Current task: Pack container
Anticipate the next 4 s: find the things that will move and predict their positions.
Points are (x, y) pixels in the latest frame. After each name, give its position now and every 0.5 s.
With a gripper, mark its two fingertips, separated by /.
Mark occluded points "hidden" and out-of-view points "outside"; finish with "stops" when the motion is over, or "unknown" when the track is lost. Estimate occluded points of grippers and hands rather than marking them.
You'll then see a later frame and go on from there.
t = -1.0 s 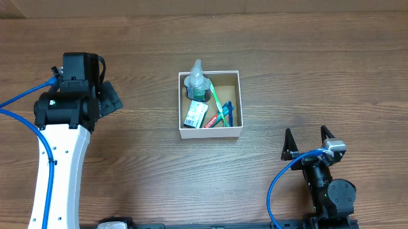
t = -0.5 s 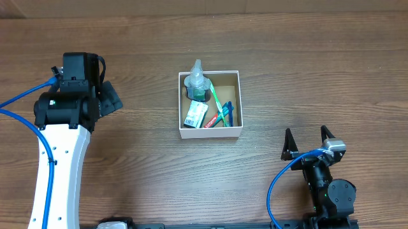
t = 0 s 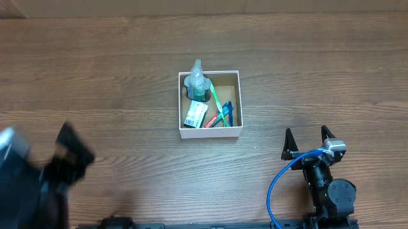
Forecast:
left gripper: (15, 128)/(66, 123) (25, 171)/(68, 156) (45, 189)/(83, 170) (91, 137)/(129, 131) (97, 136)/(136, 133) (101, 135)/(140, 135) stops

